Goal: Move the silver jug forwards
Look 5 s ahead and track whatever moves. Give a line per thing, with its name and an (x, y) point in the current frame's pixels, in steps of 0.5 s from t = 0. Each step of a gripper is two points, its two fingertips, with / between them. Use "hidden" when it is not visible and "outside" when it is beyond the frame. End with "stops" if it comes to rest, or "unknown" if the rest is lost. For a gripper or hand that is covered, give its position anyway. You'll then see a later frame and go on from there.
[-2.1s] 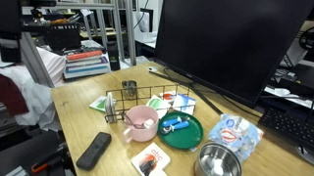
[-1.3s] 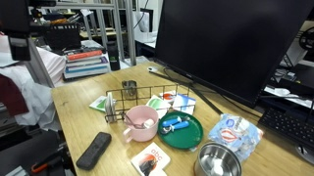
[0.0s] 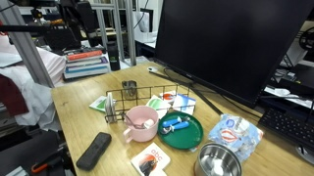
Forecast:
black robot gripper: (95, 46)/(80, 42) (98, 47)/(85, 41) (108, 51)/(100, 44) (113, 59)/(108, 51) (113, 60)/(109, 52) (117, 70)/(122, 62) (120, 75)/(131, 69) (124, 78)/(135, 72) (129, 81)/(140, 75) (130, 84)/(141, 79) (131, 84)/(139, 81)

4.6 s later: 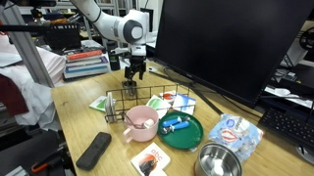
silver jug: (130, 88) (130, 88) (130, 87) (122, 85) (113, 83) (104, 81) (103, 82) (94, 84) (87, 93) (84, 106) (90, 110)
black robot gripper: (130, 85)/(141, 80) (132, 84)/(138, 81) (133, 83)/(136, 82) (124, 81)/(126, 79) (114, 78)/(115, 76) (103, 75)/(104, 73) (103, 76)/(104, 74) (94, 78)/(95, 76) (87, 86)/(88, 84) (83, 99)/(84, 96) (88, 103)/(89, 100)

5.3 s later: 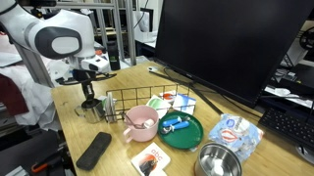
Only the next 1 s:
black robot gripper: (90, 104)/(91, 102) (91, 103)/(89, 95) (91, 95)/(84, 86)

